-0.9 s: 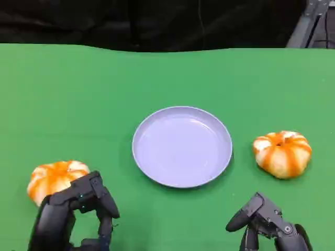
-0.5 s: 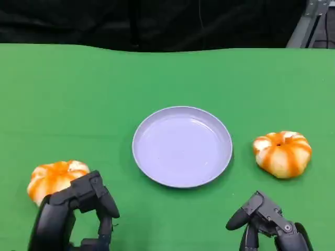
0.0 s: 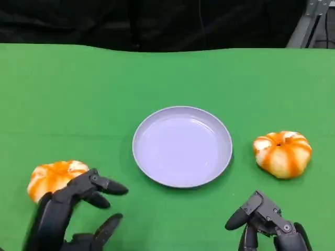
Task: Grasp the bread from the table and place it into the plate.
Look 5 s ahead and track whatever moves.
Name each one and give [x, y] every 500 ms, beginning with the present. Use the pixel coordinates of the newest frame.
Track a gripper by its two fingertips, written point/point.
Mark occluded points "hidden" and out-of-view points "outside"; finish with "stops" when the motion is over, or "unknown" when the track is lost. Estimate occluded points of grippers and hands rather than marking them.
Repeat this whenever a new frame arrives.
orange-striped bread bun: [59, 185] [59, 185] [60, 183] [62, 178] [74, 168] [122, 138] [163, 127] [182, 142] [184, 150] [185, 154] [185, 154]
left gripper: [120, 215]/[127, 191] [89, 204]/[94, 174] [72, 197]/[76, 164] [75, 194]/[80, 167] [86, 187]/[92, 164] [128, 163]/[139, 142] [159, 150]/[181, 128] [168, 156]/[197, 123] [168, 163]/[182, 114] [157, 174]/[165, 126] [130, 188]/[142, 168]
right gripper: [250, 222]/[226, 228] [247, 221]/[224, 227] [245, 221]/[222, 226] [245, 221]/[222, 226] [245, 221]/[222, 226] [245, 221]/[222, 227] [244, 222]/[221, 228] [243, 224]/[220, 230] [243, 223]/[219, 229] [245, 222]/[221, 228] [249, 223]/[225, 228]

